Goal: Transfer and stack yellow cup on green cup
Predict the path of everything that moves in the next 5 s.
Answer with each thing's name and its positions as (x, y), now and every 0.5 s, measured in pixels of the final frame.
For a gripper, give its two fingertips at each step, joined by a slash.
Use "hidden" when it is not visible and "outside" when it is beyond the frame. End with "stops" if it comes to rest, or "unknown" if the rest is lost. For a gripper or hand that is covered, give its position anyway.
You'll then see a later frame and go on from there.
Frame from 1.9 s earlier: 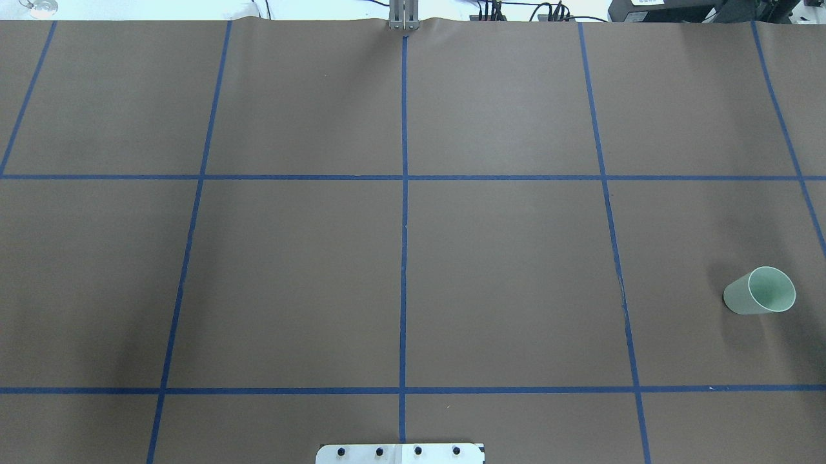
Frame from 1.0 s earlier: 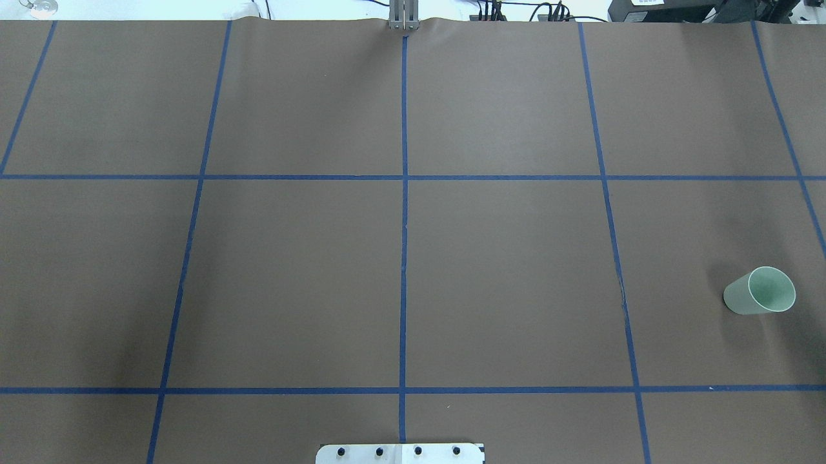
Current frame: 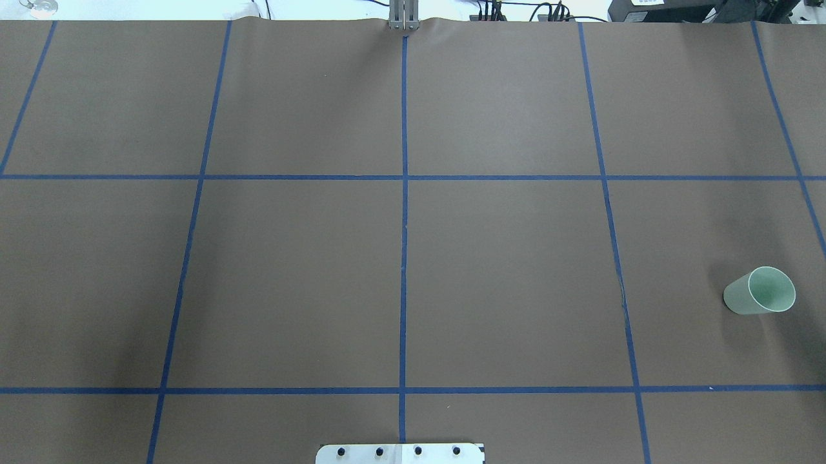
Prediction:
robot's right gripper: outside outside outside outside outside outside outside outside outside outside (823, 187)/outside

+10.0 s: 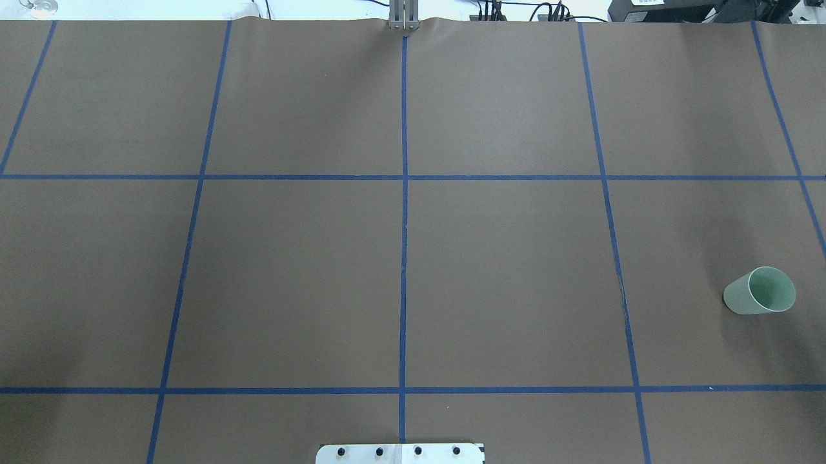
yellow cup: hidden hidden hidden hidden hidden hidden hidden hidden hidden (130, 133) (179, 113)
robot's left gripper: outside outside outside outside outside outside outside outside outside/(37, 174) (99, 151)/(136, 146) (169, 121)/(204, 119)

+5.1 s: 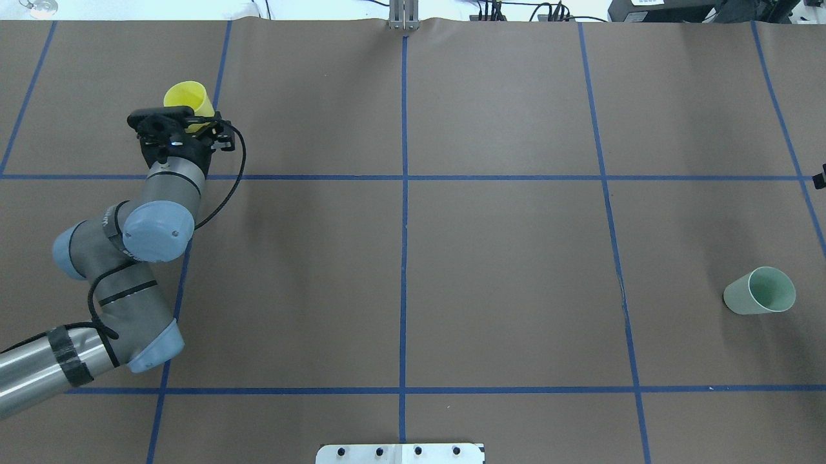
yellow cup: (191, 108) (273, 120) (337, 134) (400, 149) (424, 160) (434, 177) (437, 185) stops
robot's left gripper: (181, 119)/(216, 116) (264, 128)/(298, 128) (343, 143)/(377, 148) (393, 157)/(425, 168) (417, 162)/(447, 181) (423, 177)/(451, 197) (427, 185)/(455, 206) stops
robot's right gripper: (815, 182)/outside (793, 165)/outside (721, 149)/(766, 137) (640, 146)/(680, 128) (564, 147)/(606, 133) (490, 155)/(537, 149) (458, 148)/(507, 145) (445, 148)/(491, 146) (444, 167)/(479, 165) (444, 175)/(473, 173) (447, 178)/(470, 176)

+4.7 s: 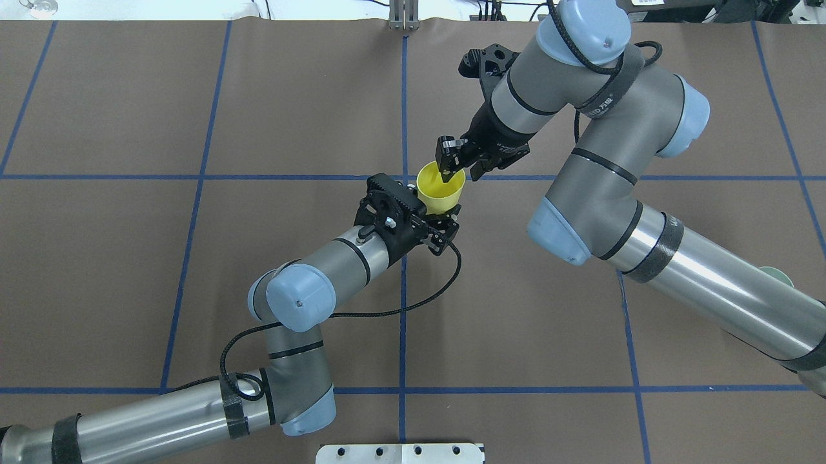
yellow cup: (440, 187) (439, 187) (438, 188) (442, 186) (479, 175) (553, 155) (695, 170) (770, 211) (796, 239) (794, 250) (792, 260)
robot's left gripper: (430, 186)/(459, 207) (430, 186)/(459, 207) (430, 186)/(460, 207) (425, 184)/(465, 214) (427, 181)/(467, 212) (403, 182)/(443, 212) (341, 158)/(382, 173) (284, 142)/(323, 144) (204, 100)/(245, 106) (186, 95)/(229, 102) (187, 94)/(229, 101)
robot's right gripper: (445, 176)/(472, 174) (449, 179)/(468, 177) (454, 178)/(461, 178) (457, 181)/(459, 181) (490, 165)/(492, 165) (582, 146)/(584, 147) (725, 167)/(727, 167) (806, 216)/(808, 216) outside (823, 249)/(825, 249) (819, 261)/(821, 261)

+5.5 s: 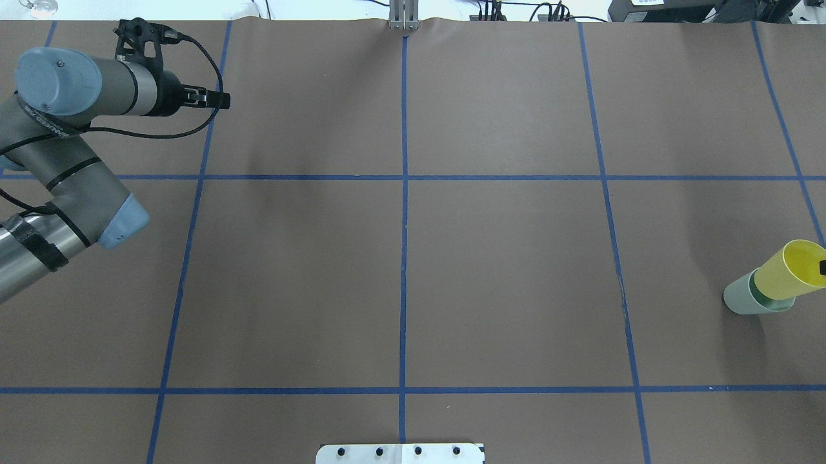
yellow cup: (791, 269) (791, 272) (786, 277) (770, 287) stops
robot's left gripper: (187, 94)/(230, 101) (188, 94)/(230, 100) (187, 94)/(230, 101) (187, 94)/(230, 101) (173, 87)/(216, 94) (105, 59)/(152, 70) (12, 81)/(56, 87) outside outside outside outside
robot's right gripper: (822, 269)/(823, 270) (821, 272)/(823, 273) (816, 271)/(818, 271) (805, 271)/(823, 274) (786, 258)/outside (758, 218)/(807, 224) (758, 193)/(806, 199) (795, 176)/outside outside outside outside

